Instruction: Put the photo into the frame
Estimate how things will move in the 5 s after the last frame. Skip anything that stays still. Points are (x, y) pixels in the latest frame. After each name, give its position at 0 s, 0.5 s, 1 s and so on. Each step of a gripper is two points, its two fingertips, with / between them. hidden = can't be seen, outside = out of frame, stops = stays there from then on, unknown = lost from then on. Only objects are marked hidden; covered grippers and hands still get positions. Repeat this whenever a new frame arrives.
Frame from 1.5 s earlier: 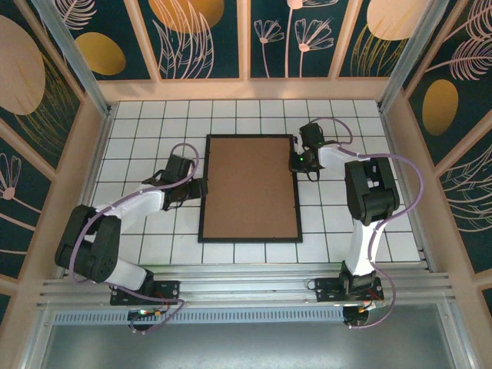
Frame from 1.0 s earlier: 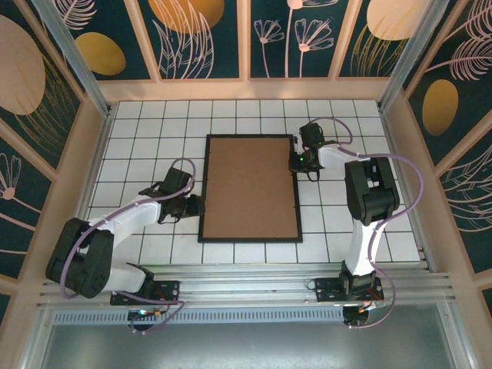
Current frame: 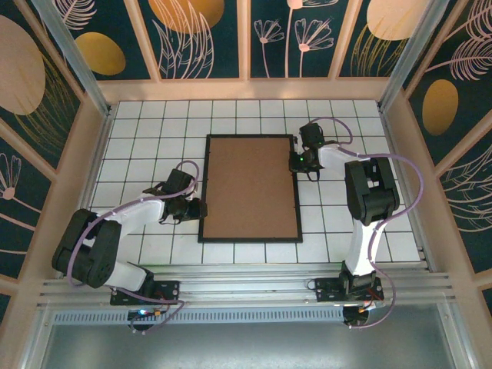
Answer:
robot's left gripper: (197, 214)/(205, 212) (197, 214)/(208, 213) (193, 207)/(208, 205) (191, 190)/(207, 184) (203, 192)/(216, 186) (224, 215)/(238, 214) (185, 180)/(208, 175) (190, 147)/(213, 145) (203, 152)/(219, 152) (189, 189)/(197, 188) (186, 197)/(190, 196)
robot's right gripper: (292, 167)/(295, 168) (292, 167)/(295, 167) (291, 165)/(296, 166) (291, 165)/(305, 168) (283, 167)/(295, 171) (268, 140)/(280, 143) (292, 150)/(313, 155) (312, 181)/(334, 190) (305, 189)/(324, 198) (300, 170)/(315, 177) (295, 164)/(310, 168)

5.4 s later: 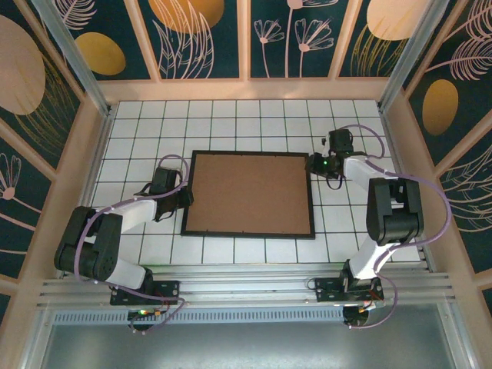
robot's right gripper: (309, 166)/(317, 169) (309, 172)/(315, 174) (306, 173)/(313, 175) (303, 174)/(312, 176) (302, 173)/(313, 175) (309, 186)/(317, 188) (310, 197)/(316, 198) (309, 202)/(314, 203) (307, 202)/(313, 203) (303, 202)/(311, 204) (306, 187)/(315, 189)

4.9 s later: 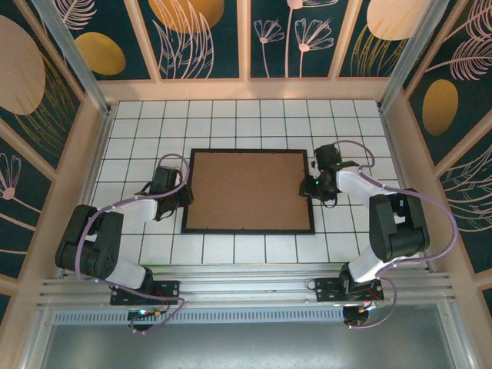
robot's left gripper: (185, 195)/(190, 194) (185, 195)/(190, 194) (185, 195)/(192, 193) (177, 181)/(187, 178) (185, 172)/(192, 170) (188, 171)/(194, 169) (190, 174)/(198, 172) (188, 171)/(198, 169) (186, 170)/(191, 169) (187, 169)/(194, 167) (186, 167)/(196, 166)
robot's right gripper: (303, 193)/(313, 195) (305, 178)/(314, 180) stops

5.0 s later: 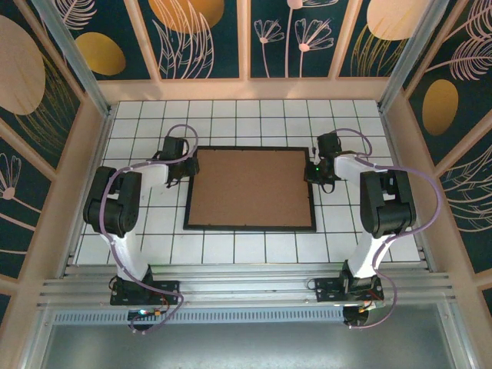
black picture frame with brown backing: (251, 188) (251, 187) (250, 187) (250, 187) (250, 187) (250, 187) (250, 187) (250, 186) (251, 185) (242, 185) (225, 185)
robot's left gripper: (186, 168)/(196, 166) (186, 166)/(198, 166) (185, 166)/(197, 166) (178, 176)/(192, 174) (178, 199)/(187, 198) (179, 204)/(187, 202) (183, 204)/(191, 202) (186, 204)/(193, 203) (185, 202)/(193, 200) (173, 195)/(187, 191) (181, 186)/(196, 182)
robot's right gripper: (307, 178)/(310, 179) (307, 178)/(311, 179) (307, 178)/(311, 179) (307, 177)/(310, 178) (307, 177)/(310, 178) (307, 177)/(310, 178) (307, 177)/(310, 178) (307, 177)/(310, 178) (307, 176)/(310, 177) (304, 175)/(307, 175) (273, 166)/(278, 166)

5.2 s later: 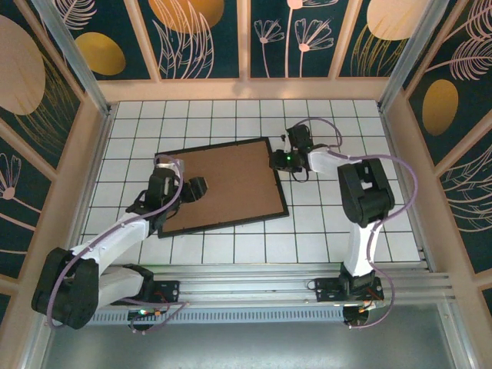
robot's left gripper: (189, 184)/(203, 181) (223, 188)/(238, 194) (245, 207)/(255, 220) (249, 209)/(256, 223) (250, 212)/(254, 221) (251, 214)/(253, 220) (254, 203)/(257, 210) (250, 206)/(256, 221) (253, 212)/(255, 215) (251, 211)/(252, 214) (249, 207)/(250, 210)
robot's right gripper: (272, 163)/(280, 165) (285, 158)/(302, 160) (293, 165)/(310, 168) (292, 168)/(310, 171) (290, 168)/(307, 172) (283, 178)/(298, 181) (279, 190)/(292, 194) (279, 190)/(292, 195) (279, 192)/(292, 196) (276, 193)/(289, 198) (271, 192)/(280, 198)

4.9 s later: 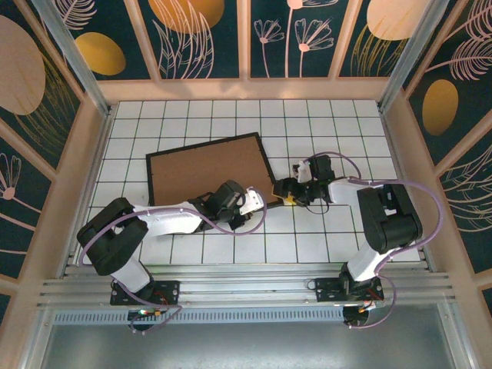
black picture frame with brown backing: (210, 182) (208, 180) (206, 180) (205, 177) (204, 175) (201, 173) (195, 151) (195, 148) (194, 148) (184, 146) (184, 149)
robot's left gripper: (249, 207)/(250, 210) (247, 205)/(251, 212) (240, 194)/(250, 212) (238, 192)/(244, 208) (237, 193)/(240, 200) (238, 181)/(240, 186) (219, 127)/(224, 131) (207, 101)/(213, 104) (220, 115)/(224, 120) (220, 128)/(222, 134) (222, 140)/(223, 146)
robot's right gripper: (272, 192)/(284, 198) (272, 192)/(276, 195) (272, 190)/(275, 193) (271, 189)/(273, 191) (271, 185)/(273, 188) (291, 152)/(294, 160) (309, 113)/(316, 117) (292, 118)/(304, 118) (273, 123)/(290, 109) (264, 134)/(277, 110) (259, 144)/(266, 123)

